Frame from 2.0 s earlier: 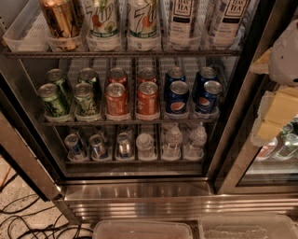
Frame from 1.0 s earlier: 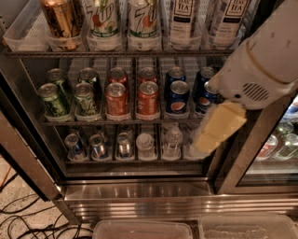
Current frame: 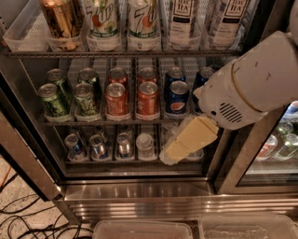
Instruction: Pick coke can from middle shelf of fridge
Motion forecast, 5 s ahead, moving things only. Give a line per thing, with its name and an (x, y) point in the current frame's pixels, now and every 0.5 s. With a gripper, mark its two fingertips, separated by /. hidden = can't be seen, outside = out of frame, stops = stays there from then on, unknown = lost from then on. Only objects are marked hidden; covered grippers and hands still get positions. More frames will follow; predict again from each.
robot gripper: (164, 160)/(194, 92) (159, 166)/(193, 99) (153, 188)/(189, 124) (150, 175)/(189, 123) (147, 169)/(189, 123) (147, 167)/(191, 127) (161, 160)/(210, 131) (153, 159)/(205, 129) (146, 158)/(200, 126) (137, 158)/(192, 124) (125, 162)/(180, 122)

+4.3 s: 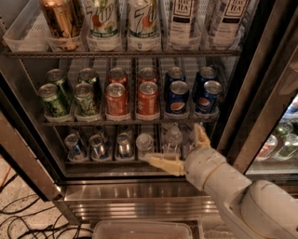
robot gripper: (141, 157)/(197, 124) (129, 161)/(184, 123) (116, 165)/(172, 121) (110, 166)/(165, 120) (114, 161)/(170, 119) (118, 156)/(173, 118) (120, 152)/(175, 117) (121, 148)/(176, 116) (121, 146)/(175, 115) (121, 143)/(177, 115) (123, 141)/(174, 115)

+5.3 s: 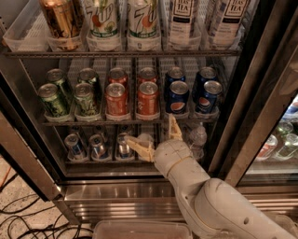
robot gripper: (125, 139)/(171, 115) (127, 136)/(168, 114) (129, 133)/(165, 114) (129, 128)/(164, 110) (131, 122)/(165, 105) (132, 118)/(164, 102) (133, 113)/(163, 98) (131, 110)/(162, 97) (132, 107)/(162, 95) (133, 103)/(161, 93) (134, 102)/(161, 93)

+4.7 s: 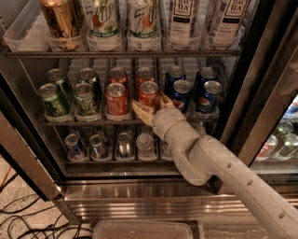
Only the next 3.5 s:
red coke can: (149, 99) (149, 99) (149, 96) (148, 91) (148, 93) (149, 101) (149, 114) (148, 120)
robot gripper: (133, 102)/(161, 93) (134, 102)/(161, 93) (133, 99)/(160, 90) (132, 94)/(159, 84) (132, 97)/(160, 85) (133, 107)/(161, 92) (134, 121)/(161, 104) (133, 128)/(160, 110)

